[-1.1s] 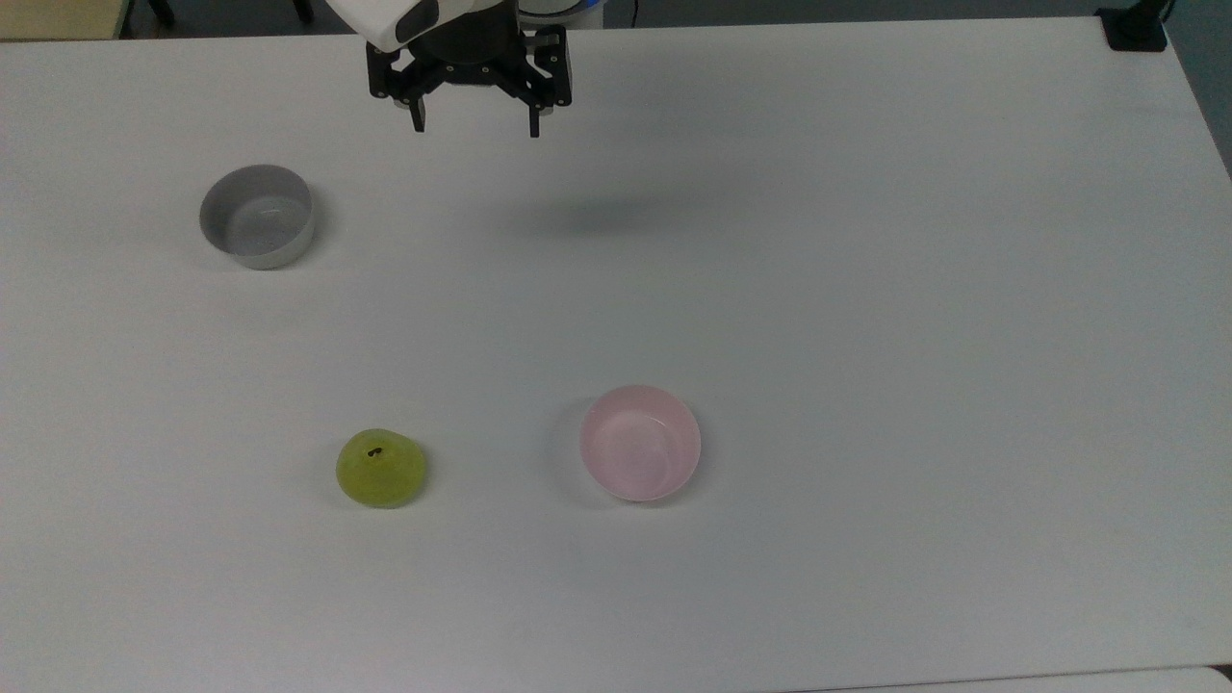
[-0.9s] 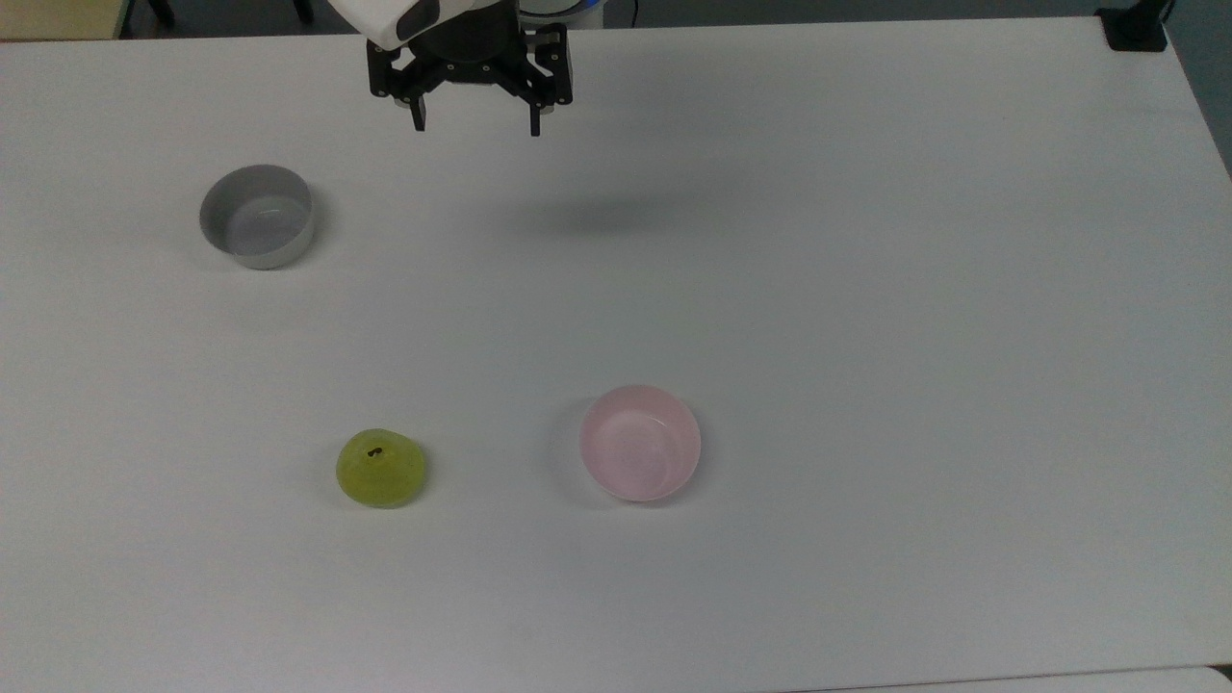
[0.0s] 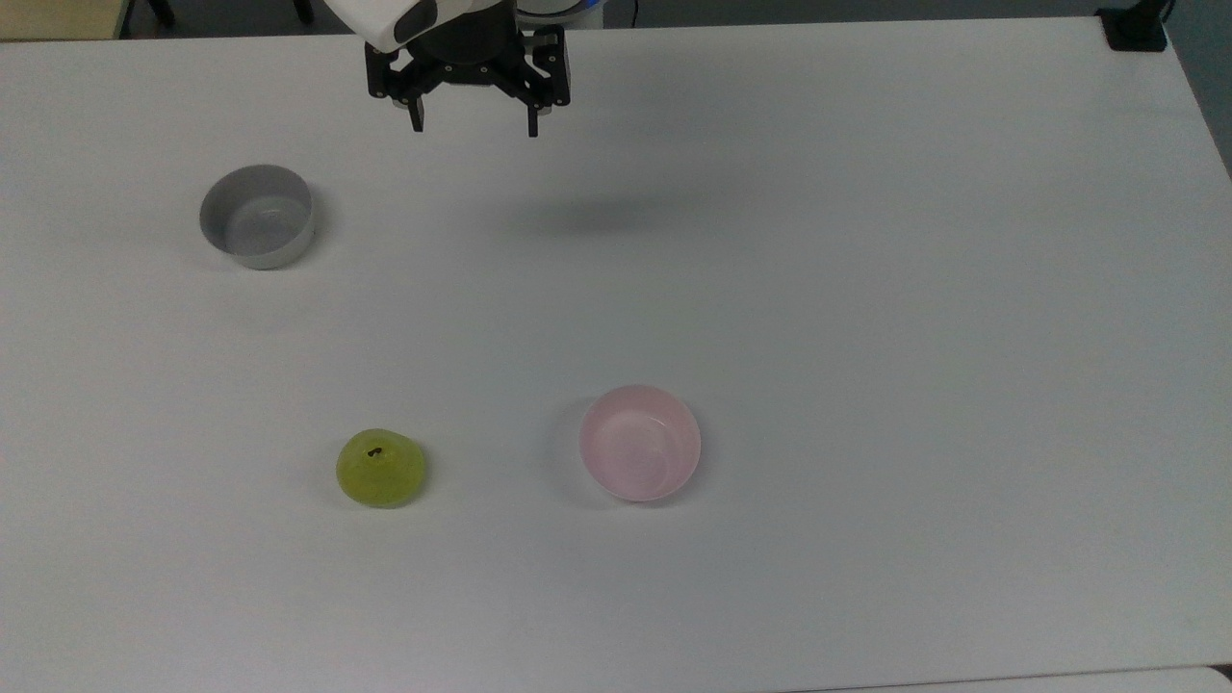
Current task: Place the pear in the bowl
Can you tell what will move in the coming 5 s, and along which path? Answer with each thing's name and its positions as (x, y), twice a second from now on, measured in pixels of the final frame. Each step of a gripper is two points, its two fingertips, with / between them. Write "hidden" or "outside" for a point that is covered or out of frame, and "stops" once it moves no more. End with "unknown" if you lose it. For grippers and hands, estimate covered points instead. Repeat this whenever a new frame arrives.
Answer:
green pear: (381, 468) (381, 468) (381, 468) (381, 468) (381, 468) (381, 468) (381, 468) (378, 470) (373, 473) (365, 458) (424, 438)
gripper: (423, 124)/(526, 129) (393, 199)/(495, 206) (357, 308)/(457, 317) (359, 385)/(456, 392) (342, 423)/(438, 429) (329, 441)/(423, 446) (330, 447)/(422, 452) (337, 457)/(420, 461) (338, 461)/(415, 465) (317, 450)/(400, 456) (389, 426)/(472, 429)

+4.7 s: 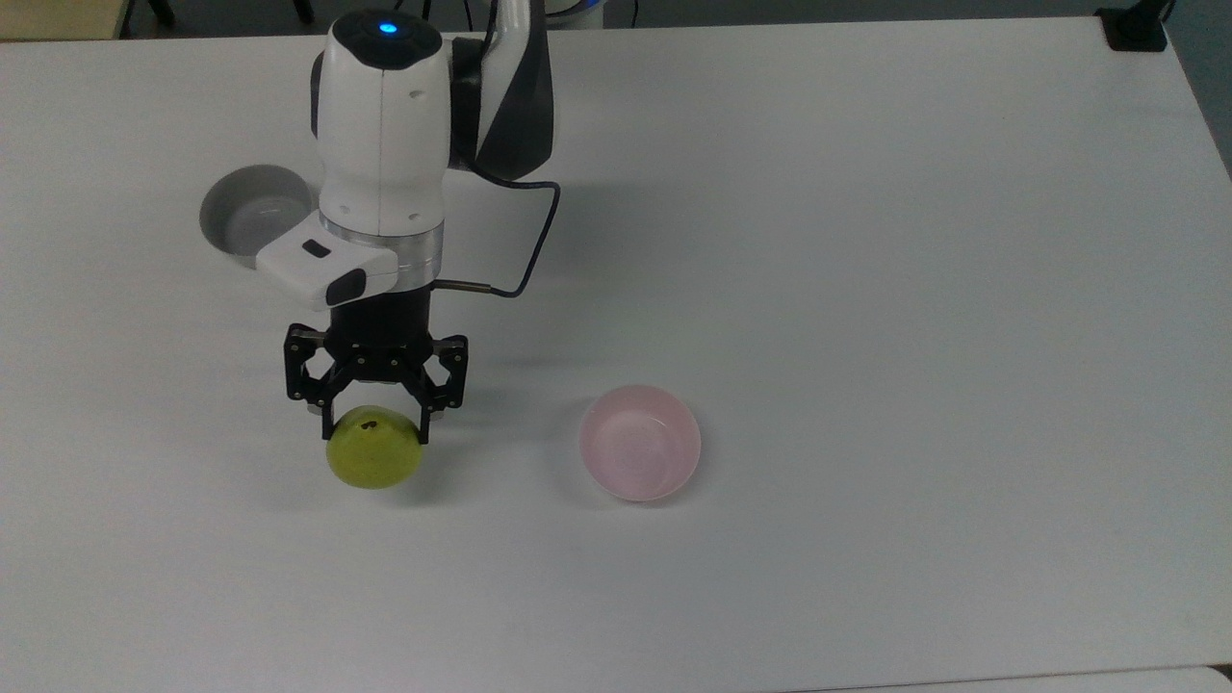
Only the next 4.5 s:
green pear: (373, 447) (465, 432) (546, 422) (615, 416) (620, 418) (621, 421) (630, 435) stops
gripper: (330, 435)/(414, 441) (423, 421)/(505, 423) (505, 413)/(585, 415) (578, 408)/(657, 405) (582, 408)/(659, 411) (584, 411)/(659, 414) (581, 408)/(668, 414) (592, 408)/(684, 413) (566, 356)/(663, 372) (492, 197)/(596, 204)

